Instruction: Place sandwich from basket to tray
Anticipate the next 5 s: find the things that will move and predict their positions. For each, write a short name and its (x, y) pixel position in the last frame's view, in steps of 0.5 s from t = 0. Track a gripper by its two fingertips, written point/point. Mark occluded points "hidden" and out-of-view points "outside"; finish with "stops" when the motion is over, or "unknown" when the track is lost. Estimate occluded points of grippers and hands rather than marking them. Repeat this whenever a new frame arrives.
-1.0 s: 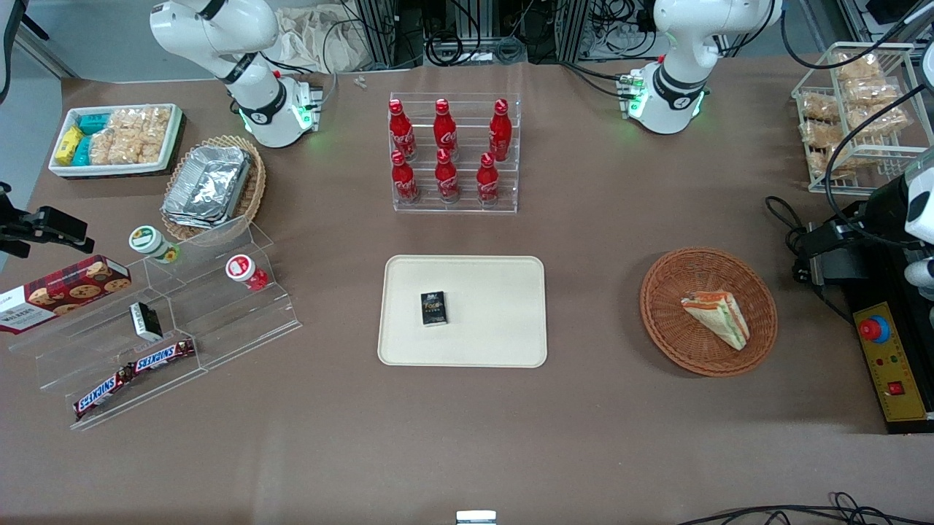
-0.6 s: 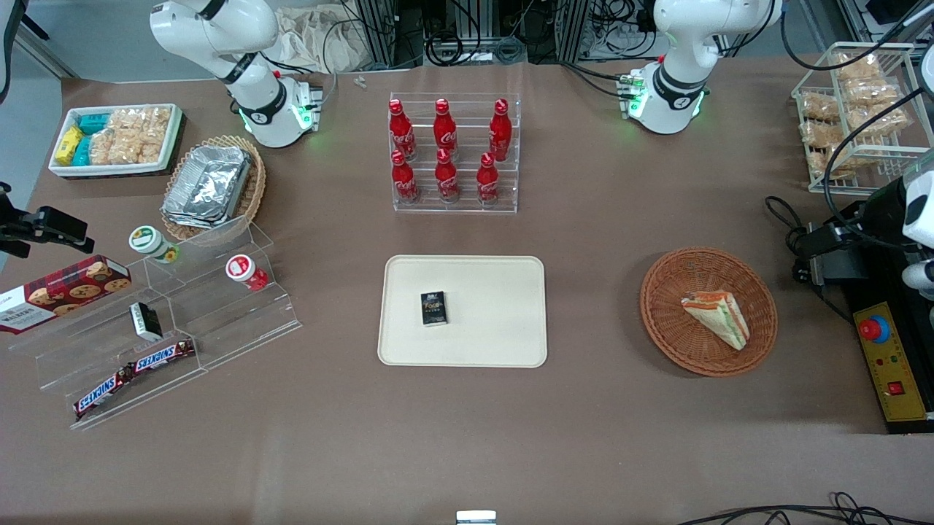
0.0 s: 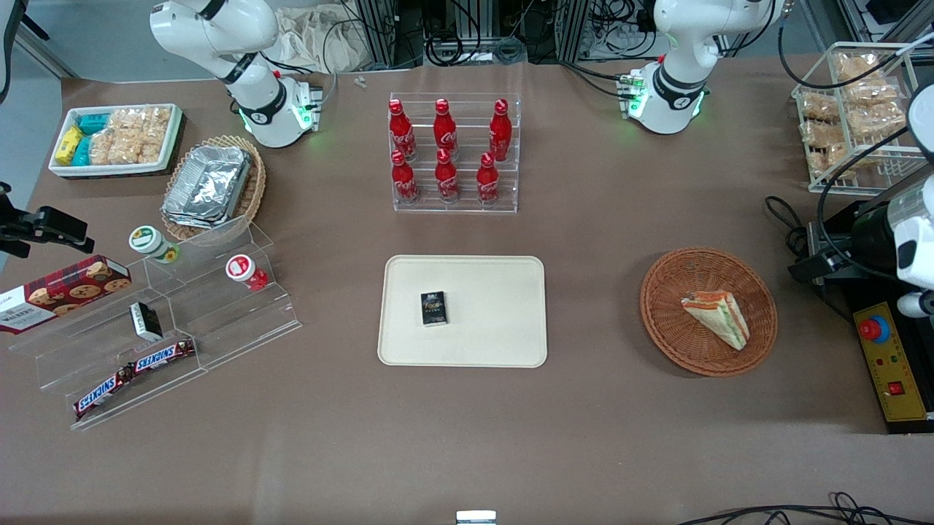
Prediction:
wrapped triangular sandwich: (718, 316) (718, 316) (718, 316) (718, 316) (718, 316) (718, 316) (719, 313) (722, 301) (723, 290) (671, 316) (588, 344)
gripper: (799, 283)/(844, 259) (797, 309)/(822, 271) (772, 339)/(787, 299) (739, 340)/(755, 301) (729, 335)/(745, 299) (726, 331)/(742, 296) (718, 332)/(729, 305) (725, 309)/(729, 300) (723, 293)/(728, 286) (666, 310)/(674, 307) (582, 343)/(589, 342)

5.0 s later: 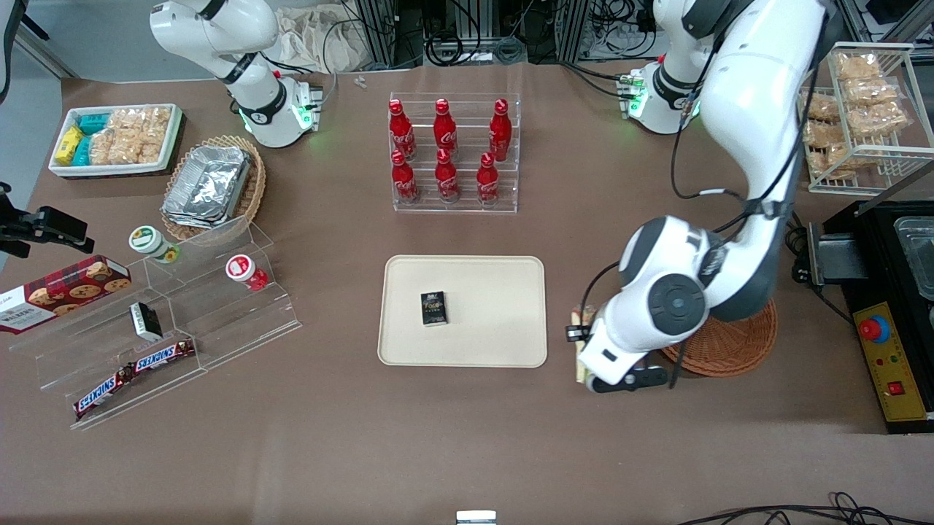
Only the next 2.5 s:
wrapped triangular sandwich: (588, 344) hidden hidden hidden (518, 319) (518, 319)
gripper: (587, 342)/(594, 341) (527, 327)/(534, 326) (516, 316)/(523, 316) (507, 319)/(534, 317) (548, 315)/(594, 305) (684, 282)/(734, 258)

